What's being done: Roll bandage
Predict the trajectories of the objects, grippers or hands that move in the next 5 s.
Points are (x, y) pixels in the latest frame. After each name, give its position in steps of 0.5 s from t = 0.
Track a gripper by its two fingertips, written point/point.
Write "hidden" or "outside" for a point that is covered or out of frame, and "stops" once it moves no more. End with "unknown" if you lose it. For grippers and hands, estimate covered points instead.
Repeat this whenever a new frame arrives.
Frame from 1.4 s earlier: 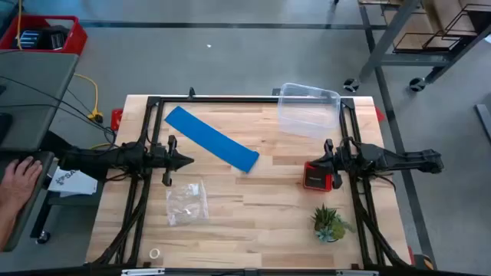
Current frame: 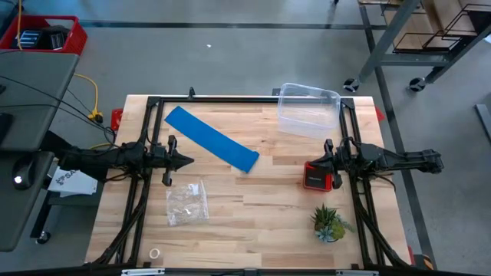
robot's left gripper: (194, 161)/(194, 161) (194, 161)/(194, 161) (194, 161)/(194, 161) (194, 161)/(194, 161) (194, 161)/(194, 161) (194, 161)/(194, 161) (194, 161)/(194, 161) (167, 143)/(167, 143) (194, 140)/(194, 140) (206, 140)/(210, 144) (206, 141)/(211, 145)
robot's right gripper: (308, 164)/(308, 164) (308, 164)/(308, 164) (308, 164)/(308, 164) (308, 163)/(308, 163) (325, 133)/(325, 133) (315, 127)/(315, 127) (261, 147)/(261, 147) (256, 135)/(256, 135) (256, 134)/(256, 134) (253, 160)/(258, 158) (251, 163)/(258, 165)

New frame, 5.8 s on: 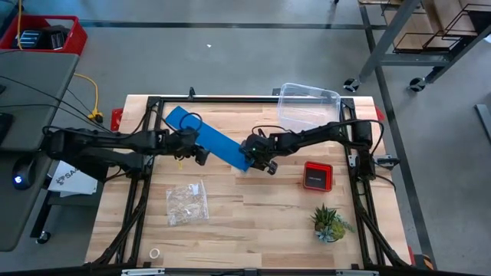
blue bandage: (212, 140) (216, 143) (229, 151) (230, 153) (234, 161) (236, 165) stops
robot's left gripper: (203, 149)/(209, 153) (206, 146)/(211, 151) (211, 146)/(214, 148) (209, 153)/(209, 153) (211, 171)/(211, 171) (213, 172)/(214, 172) (215, 167)/(218, 168) (199, 157)/(202, 160) (193, 166)/(194, 166) stops
robot's right gripper: (246, 162)/(251, 166) (256, 164)/(257, 164) (263, 174)/(263, 174) (264, 172)/(264, 172) (273, 165)/(273, 165) (278, 164)/(279, 164) (279, 165)/(279, 165) (280, 165)/(280, 165) (286, 165)/(286, 165) (285, 166)/(286, 166) (285, 166)/(290, 165)

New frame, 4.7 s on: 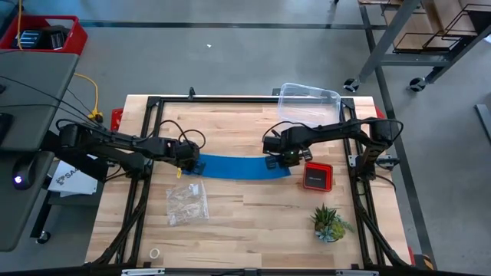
blue bandage: (238, 167) (238, 166) (236, 165) (232, 164) (231, 164) (230, 165) (227, 165) (222, 165) (220, 165) (219, 165) (212, 164)
robot's left gripper: (194, 167)/(194, 167) (193, 166)/(194, 166) (189, 166)/(190, 167) (190, 166)/(191, 166) (184, 167)/(185, 168) (184, 167)/(185, 167) (184, 167)/(185, 167) (183, 167)/(183, 167) stops
robot's right gripper: (285, 167)/(287, 166) (286, 165)/(291, 164) (285, 162)/(291, 161) (284, 162)/(290, 160) (280, 159)/(283, 158) (278, 163)/(278, 163) (272, 167)/(272, 167) (256, 161)/(256, 161) (263, 163)/(263, 163) (256, 165)/(256, 165) (242, 161)/(242, 161)

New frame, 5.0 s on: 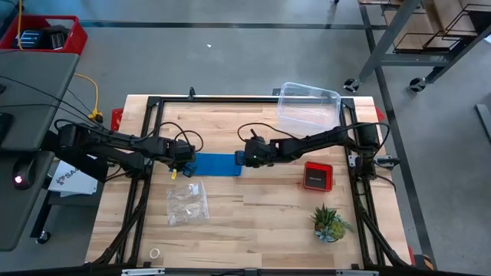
blue bandage: (212, 164) (212, 164) (211, 164) (202, 163) (197, 162) (197, 162) (198, 162) (198, 162) (199, 164) (205, 168) (206, 167)
robot's left gripper: (179, 165)/(180, 165) (181, 164)/(181, 164) (182, 164)/(182, 164) (178, 163)/(178, 163) (176, 162)/(176, 162) (179, 156)/(181, 159) (207, 155)/(211, 158) (213, 157)/(216, 159) (215, 163)/(219, 165) (221, 168)/(225, 170) (222, 165)/(226, 166)
robot's right gripper: (242, 161)/(242, 161) (247, 163)/(247, 163) (244, 166)/(244, 166) (231, 163)/(231, 163) (231, 162)/(231, 162) (239, 161)/(239, 161) (257, 163)/(257, 163) (281, 158)/(281, 158) (287, 155)/(287, 155) (288, 155)/(288, 155) (292, 157)/(292, 157)

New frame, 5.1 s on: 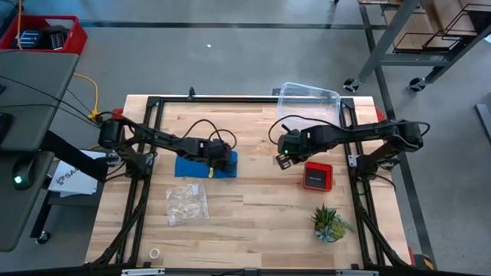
blue bandage: (206, 166) (206, 166) (206, 166) (206, 166) (206, 166) (211, 167) (217, 168) (222, 169) stops
robot's left gripper: (221, 164)/(225, 166) (208, 159)/(212, 161) (172, 156)/(177, 158) (174, 160)/(177, 161) (173, 163)/(173, 163) (174, 163)/(174, 163) (177, 166)/(177, 166) (182, 158)/(182, 158) (184, 155)/(184, 155) (196, 163)/(196, 163) (190, 170)/(190, 170)
robot's right gripper: (293, 157)/(293, 157) (291, 157)/(291, 157) (283, 157)/(283, 157) (271, 160)/(271, 160) (233, 159)/(233, 159) (218, 163)/(218, 163) (237, 165)/(237, 165) (243, 166)/(243, 166) (257, 157)/(257, 157) (262, 168)/(262, 168) (257, 168)/(257, 168)

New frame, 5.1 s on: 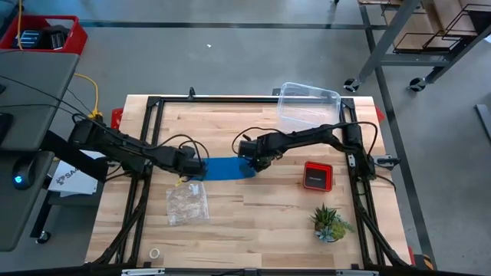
blue bandage: (221, 169) (217, 169) (211, 169) (205, 169) (203, 169) (202, 169) (203, 169) (215, 172) (234, 175) (240, 174) (242, 174)
robot's left gripper: (188, 170)/(188, 170) (185, 171)/(185, 171) (185, 171)/(185, 171) (179, 172)/(179, 172) (179, 168)/(179, 168) (185, 154)/(185, 154) (183, 142)/(183, 142) (188, 145)/(188, 145) (189, 145)/(189, 145) (196, 139)/(196, 139) (226, 177)/(226, 177)
robot's right gripper: (257, 168)/(257, 168) (252, 167)/(252, 167) (241, 166)/(241, 166) (232, 164)/(232, 164) (233, 164)/(233, 164) (218, 157)/(218, 157) (214, 166)/(214, 166) (233, 168)/(233, 168) (250, 166)/(250, 166) (249, 151)/(249, 151) (269, 160)/(269, 160)

